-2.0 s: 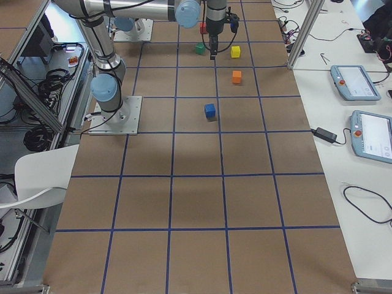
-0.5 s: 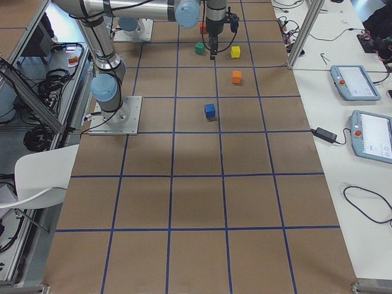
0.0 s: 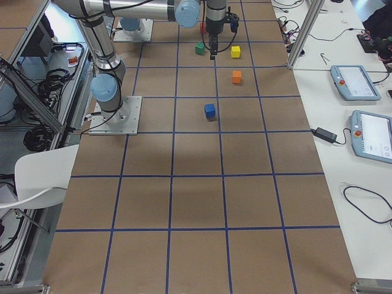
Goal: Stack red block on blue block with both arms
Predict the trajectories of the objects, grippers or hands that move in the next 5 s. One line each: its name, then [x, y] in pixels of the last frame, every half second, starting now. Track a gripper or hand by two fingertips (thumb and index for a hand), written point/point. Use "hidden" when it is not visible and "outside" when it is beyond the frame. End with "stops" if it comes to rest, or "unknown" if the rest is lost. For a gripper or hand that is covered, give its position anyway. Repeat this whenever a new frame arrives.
red block: [204, 28] [204, 28] [205, 27] hidden hidden [214, 56] [214, 61] [214, 63] stops
robot's left gripper: [211, 4]/[211, 11] [207, 16]/[206, 23] [203, 21]/[203, 28] [205, 25]/[205, 29] [214, 28]/[213, 33] [214, 45]/[213, 50] [214, 58]/[214, 63] [222, 45]/[221, 53] [223, 4]/[222, 12] outside outside
robot's right gripper: [211, 47]/[212, 59] [211, 46]/[213, 59] [211, 46]/[213, 59] [211, 46]/[213, 59] [211, 46]/[213, 59] [211, 47]/[213, 59] [211, 47]/[213, 59] [213, 49]/[214, 61] [214, 53]/[214, 66] [217, 55]/[216, 66] [222, 53]/[223, 64]

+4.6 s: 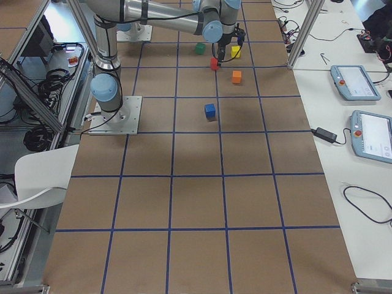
red block: [215, 64] [215, 64] [215, 64] [215, 64] [215, 64] [215, 65] [215, 65] [216, 68] [218, 72] [220, 77] [214, 89]
person's hand: outside outside [367, 31]/[369, 36] outside outside outside outside outside outside [341, 6]/[337, 9] [342, 6]/[338, 10]
robot's right gripper: [219, 54]/[218, 65] [221, 53]/[222, 64] [219, 54]/[221, 65] [217, 54]/[220, 65] [214, 57]/[216, 68] [214, 58]/[216, 69] [215, 58]/[217, 67] [215, 59]/[217, 66] [218, 59]/[219, 66] [221, 72]/[222, 79] [215, 89]/[217, 97]

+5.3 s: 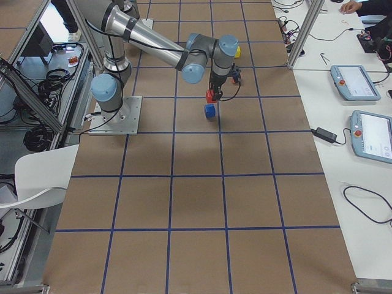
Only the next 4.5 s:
red block: [211, 97] [210, 100] [210, 103] stops
robot's right gripper: [212, 92]/[214, 100] [211, 98]/[213, 106] [210, 99]/[213, 107] [210, 99]/[213, 107] [210, 100]/[213, 107] [210, 98]/[213, 108] [212, 95]/[216, 108] [218, 82]/[221, 96] [218, 62]/[221, 75] [215, 54]/[217, 67]

